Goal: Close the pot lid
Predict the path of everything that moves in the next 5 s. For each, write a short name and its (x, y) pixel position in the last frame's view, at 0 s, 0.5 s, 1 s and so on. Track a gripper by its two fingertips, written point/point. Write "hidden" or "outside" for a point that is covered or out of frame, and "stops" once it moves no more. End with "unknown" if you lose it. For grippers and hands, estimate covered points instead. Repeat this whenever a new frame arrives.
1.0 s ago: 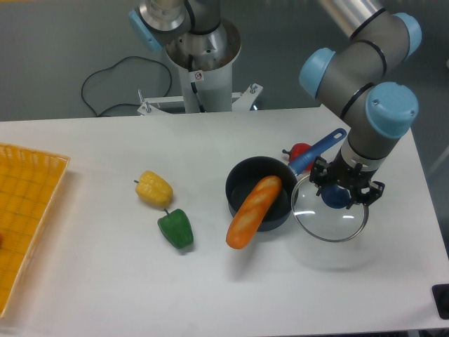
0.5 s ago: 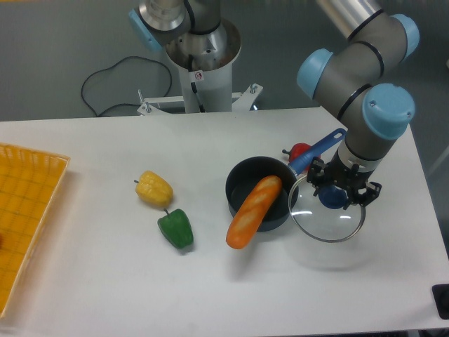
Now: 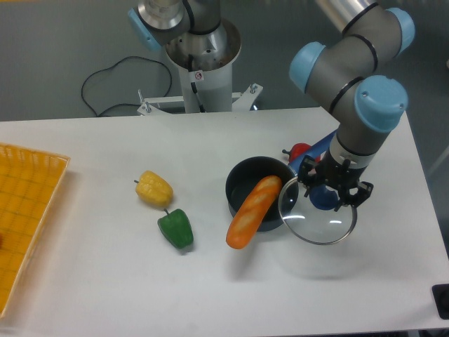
glass lid with blue knob: (318, 210) (298, 211) (284, 203) (270, 196) (265, 193) (262, 193) (260, 192) (259, 191) (257, 195) stops
gripper: (335, 206)/(313, 196) (313, 208)/(291, 197) (290, 203)/(269, 191) (283, 194)/(263, 182) (278, 189)/(259, 177) (275, 189)/(256, 176) (275, 188)/(256, 176) (274, 188)/(253, 173) (279, 190)/(250, 169) (294, 193)/(260, 171) (328, 186)/(290, 164)

